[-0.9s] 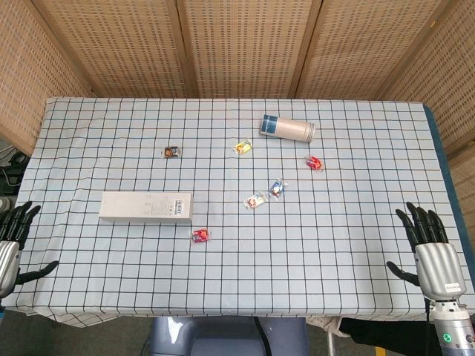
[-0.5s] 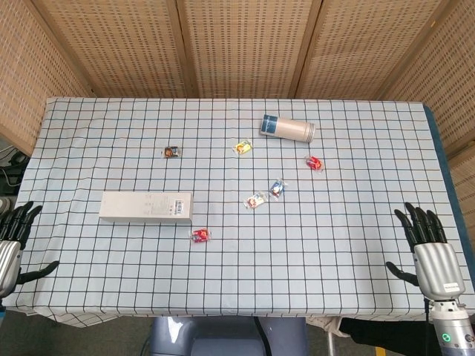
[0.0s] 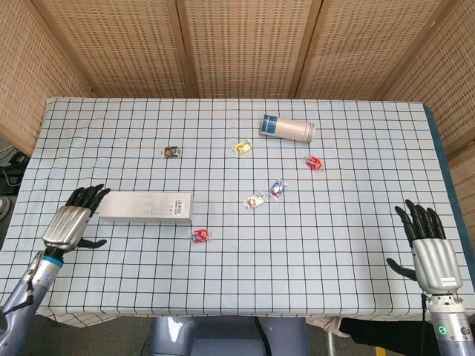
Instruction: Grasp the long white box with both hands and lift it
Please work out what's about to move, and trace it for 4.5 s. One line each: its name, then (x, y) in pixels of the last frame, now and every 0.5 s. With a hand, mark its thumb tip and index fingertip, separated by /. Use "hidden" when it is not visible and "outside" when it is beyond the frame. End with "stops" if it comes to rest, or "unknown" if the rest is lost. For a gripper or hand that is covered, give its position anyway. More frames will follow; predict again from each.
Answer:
long white box: (146, 207) (146, 207) (151, 200) (183, 188) (242, 186) (274, 190) (283, 194) (284, 193) (284, 191) (282, 187)
left robot hand: (106, 241)/(110, 190) (125, 225)/(134, 179) (136, 218)/(139, 183) (165, 205)/(169, 170) (220, 202)/(226, 166) (249, 205)/(256, 170) (257, 210)/(265, 174) (260, 209)/(267, 173) (258, 210)/(266, 168) (249, 208)/(262, 154)
right robot hand: (387, 260)/(396, 207) (391, 257)/(400, 205) (389, 257)/(398, 205) (373, 244)/(373, 189) (342, 222)/(332, 166) (322, 220)/(309, 166) (313, 219)/(302, 166) (308, 213)/(300, 171) (309, 212)/(304, 173) (315, 210)/(312, 171)

